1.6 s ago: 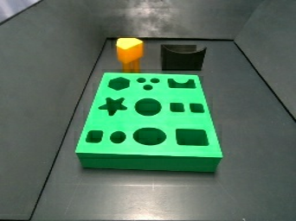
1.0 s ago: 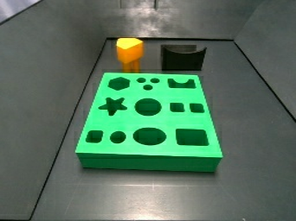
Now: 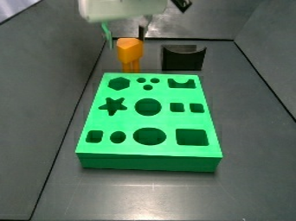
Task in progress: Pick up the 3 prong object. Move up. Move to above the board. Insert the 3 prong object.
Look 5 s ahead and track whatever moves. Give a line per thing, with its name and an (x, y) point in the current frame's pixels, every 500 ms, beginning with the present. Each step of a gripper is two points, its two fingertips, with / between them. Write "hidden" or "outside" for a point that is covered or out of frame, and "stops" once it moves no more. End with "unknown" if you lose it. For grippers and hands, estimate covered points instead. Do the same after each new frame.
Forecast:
orange three-prong object: (130, 55) (129, 55) (129, 55) (130, 55) (133, 52) (133, 51) (133, 38) (145, 17) (147, 7) (147, 2) hidden
gripper: (141, 43)/(114, 48) (141, 54)/(118, 64) (145, 55)/(118, 61) (137, 55)/(126, 58) (139, 52)/(128, 55) (139, 52)/(127, 54) (140, 38)/(127, 40) (151, 16)/(138, 18) outside outside outside

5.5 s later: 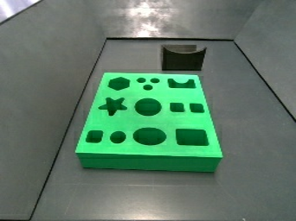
orange three-prong object: hidden hidden hidden (148, 5) (156, 9) (155, 14) (158, 19) (157, 22) (153, 29) (156, 38) (157, 46)
gripper: outside outside outside outside outside (168, 10)/(147, 6) (172, 15)/(153, 10) (171, 20)/(152, 16) (165, 30)/(147, 24) (166, 41)/(151, 34) (165, 47)/(154, 39)

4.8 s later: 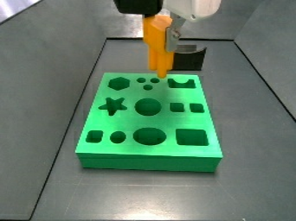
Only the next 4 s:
orange three-prong object: (159, 44) (155, 47) (152, 51) (149, 56) (148, 60) (148, 68) (148, 75) (150, 79) (153, 79)
gripper: (167, 46)/(155, 38) (159, 49)/(150, 41) (154, 54)/(147, 45) (153, 61)/(145, 52) (152, 64)/(143, 55) (151, 67)/(142, 59) (150, 82)/(142, 74) (152, 83)/(143, 75) (156, 83)/(148, 75)

